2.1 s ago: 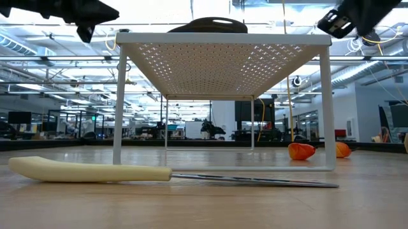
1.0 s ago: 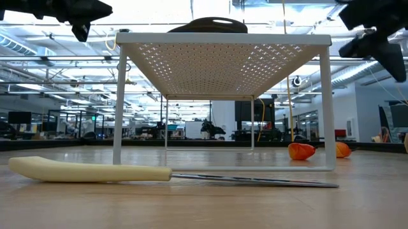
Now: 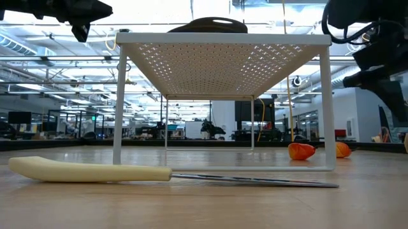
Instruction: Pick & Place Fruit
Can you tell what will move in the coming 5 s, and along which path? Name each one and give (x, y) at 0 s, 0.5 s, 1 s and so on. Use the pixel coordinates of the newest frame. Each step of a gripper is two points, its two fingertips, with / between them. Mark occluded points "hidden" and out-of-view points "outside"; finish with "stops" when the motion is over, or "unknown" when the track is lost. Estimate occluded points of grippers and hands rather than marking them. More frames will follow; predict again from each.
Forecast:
tan oval fruit: (407, 143) (407, 143) (407, 143) (407, 143) (407, 143) (405, 141) (389, 104) (349, 47) (326, 13) hidden hidden
robot's left gripper: (113, 11)/(112, 9) (113, 11)/(112, 10) (113, 12)/(112, 9) (113, 12)/(112, 9) (113, 12)/(112, 9) (113, 12)/(112, 10) (113, 12)/(112, 10) (113, 12)/(112, 10) (113, 13)/(112, 11) (112, 20)/(111, 18) (112, 21)/(111, 19)
robot's right gripper: outside/(406, 120) outside/(405, 132) outside/(405, 133) outside outside outside (389, 100)/(372, 111) (335, 30)/(332, 57) outside outside outside

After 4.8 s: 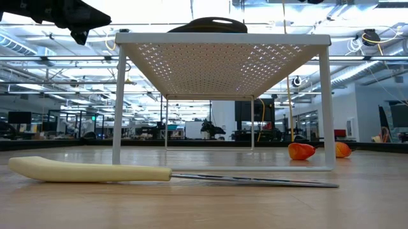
tan oval fruit: hidden hidden hidden hidden (243, 3) (242, 5) (241, 8) (227, 10) hidden hidden hidden
robot's right gripper: outside outside outside outside outside outside outside/(239, 2) (226, 7)/(222, 10) (216, 33)/(211, 32) (215, 39)/(211, 37) (208, 42)/(203, 41)

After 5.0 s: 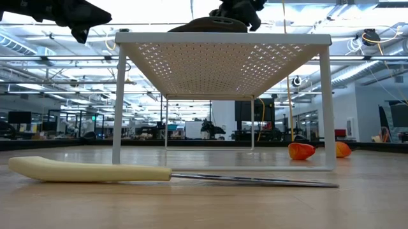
robot's right gripper: (208, 42)/(203, 41) (207, 40)/(204, 41) (207, 39)/(204, 41) (207, 10)/(205, 14) outside outside outside outside outside outside outside

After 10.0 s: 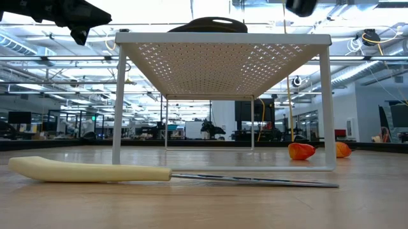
robot's right gripper: outside outside outside outside outside outside outside outside outside outside (213, 5)/(215, 17)

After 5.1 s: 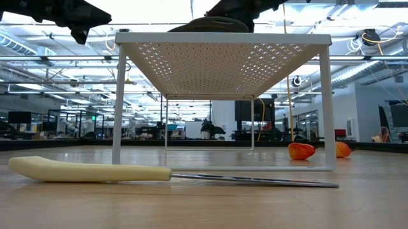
robot's right gripper: (211, 11)/(214, 22) (215, 33)/(218, 41) (216, 45)/(220, 51) (212, 46)/(215, 52) (211, 45)/(214, 49) (211, 31)/(215, 40) outside outside outside outside outside

